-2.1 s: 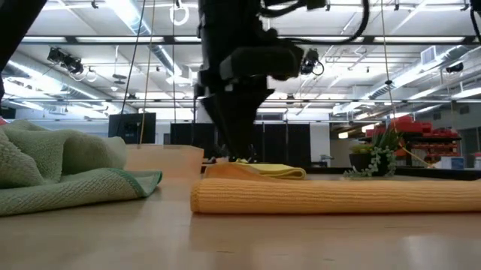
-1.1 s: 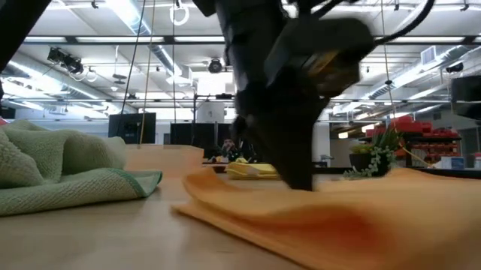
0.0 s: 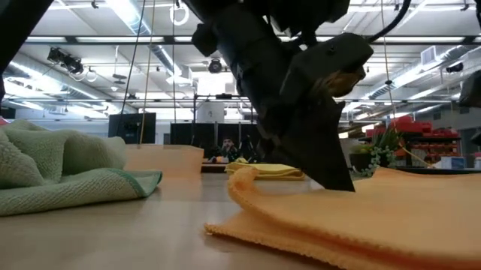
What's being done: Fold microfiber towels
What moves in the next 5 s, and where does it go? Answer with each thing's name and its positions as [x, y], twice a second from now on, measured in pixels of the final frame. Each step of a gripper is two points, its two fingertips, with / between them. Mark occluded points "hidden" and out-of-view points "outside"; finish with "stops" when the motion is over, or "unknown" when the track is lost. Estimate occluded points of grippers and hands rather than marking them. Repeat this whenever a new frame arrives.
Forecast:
orange microfiber towel: [380, 208] [425, 203] [443, 201] [426, 196] [413, 192] stops
robot's left gripper: [346, 200]/[347, 199] [418, 163]/[421, 162] [390, 164]/[391, 164] [381, 197]/[382, 196] [396, 183]/[399, 182] outside outside [387, 155]/[388, 155] [364, 170]/[366, 170] stops
robot's right gripper: outside [414, 162]/[414, 162] outside outside outside outside outside outside outside outside/[471, 195] outside

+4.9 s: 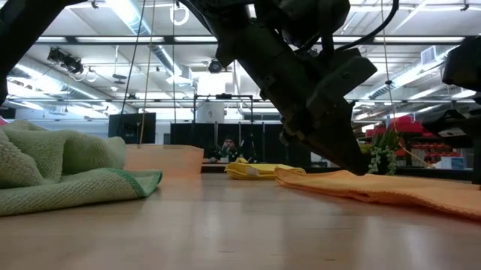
orange microfiber towel: [415, 191] [397, 190] [391, 189] [391, 189] [391, 189] [395, 185] [405, 176] [411, 171] [398, 182] [391, 188] [391, 188]
robot's left gripper: [363, 171]/[364, 171] [419, 125]/[420, 124] outside outside outside outside outside [473, 76]/[474, 76] outside outside outside
robot's right gripper: outside [433, 195]/[417, 192] [388, 171]/[383, 174] outside/[474, 133] outside outside outside outside outside outside outside

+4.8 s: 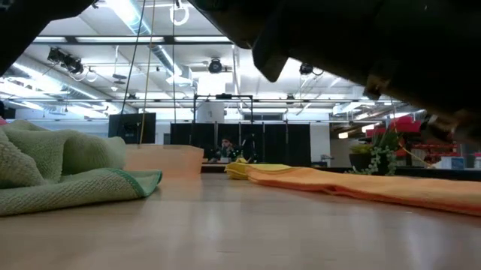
orange microfiber towel: [391, 188] [391, 188] [391, 188] [391, 188] [391, 188] [391, 188] [391, 188] [391, 188] [394, 188] [407, 191] [414, 194]
robot's right gripper: outside outside outside outside outside outside outside outside [427, 190]/[420, 190] outside outside

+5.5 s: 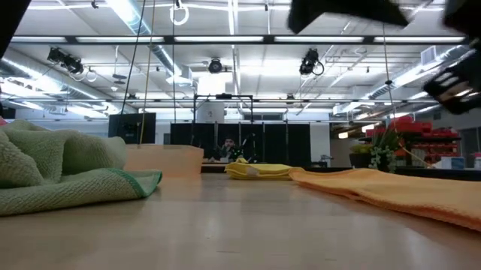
orange microfiber towel: [412, 194] [412, 194] [412, 194] [412, 194] [412, 194] [412, 194] [412, 194] [412, 192] [387, 170] [338, 135] [372, 167]
robot's left gripper: [409, 19]/outside [362, 77]/[375, 70] [357, 115]/[369, 109] [312, 114]/[325, 102] [285, 170]/[306, 159] [290, 184]/[311, 175] [306, 196]/[322, 190] [316, 194]/[317, 194] [314, 111]/[315, 111] [298, 10]/[298, 10] [364, 131]/[365, 130]
robot's right gripper: outside [423, 129]/[411, 142] [414, 123]/[403, 142] [392, 141]/[393, 153] [377, 168]/[384, 178] [373, 173]/[380, 183] [373, 174]/[379, 182] [374, 176]/[375, 177] [355, 115]/[355, 116] [355, 43]/[355, 43] [430, 132]/[430, 132]

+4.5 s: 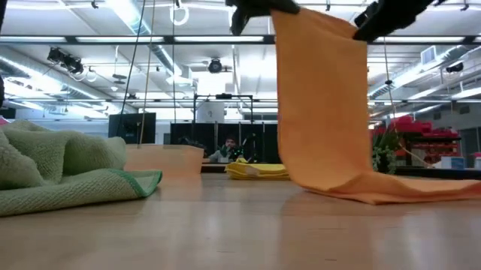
orange microfiber towel: [338, 135] [372, 167] [374, 165] [374, 165] [337, 149] [323, 158] [327, 167] [337, 167] [347, 170] [357, 174] [364, 177]
robot's left gripper: [298, 10]/[298, 10] [364, 131]/[365, 130] [377, 128]/[377, 128] [378, 126]/[378, 126] [293, 74]/[293, 74] [257, 93]/[257, 93] [295, 125]/[295, 125] [309, 127]/[309, 127] [338, 137]/[338, 137] [364, 159]/[365, 159] [368, 168]/[370, 168]
robot's right gripper: [355, 43]/[355, 43] [430, 132]/[430, 132] [433, 128]/[433, 128] [430, 126]/[430, 126] [340, 72]/[339, 72] [303, 100]/[303, 100] [345, 116]/[345, 116] [372, 138]/[367, 139] [410, 127]/[391, 138] [413, 126]/[397, 135] [413, 156]/[412, 156]

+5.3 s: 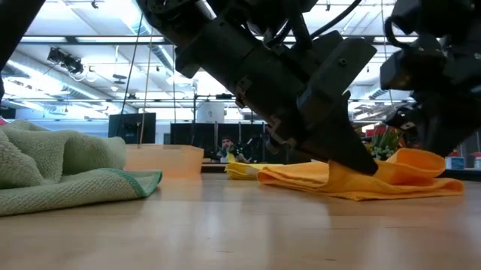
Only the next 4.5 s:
orange microfiber towel: [367, 178] [367, 178] [366, 181] [370, 182] [374, 181] [379, 184] [390, 186] [395, 186] [395, 188] [387, 189]
robot's left gripper: [372, 170]/[374, 169] [357, 142]/[377, 134] [339, 179]/[350, 178] [342, 178]/[350, 177] [318, 151]/[322, 151] [303, 187]/[303, 187] [370, 168]/[371, 167] [368, 128]/[369, 127] [358, 183]/[359, 182] [342, 180]/[342, 180]
robot's right gripper: [431, 166]/[430, 166] [427, 145]/[427, 145] [427, 166]/[427, 166] [458, 185]/[458, 185] [386, 132]/[386, 132] [394, 190]/[394, 190] [464, 154]/[464, 154] outside outside outside

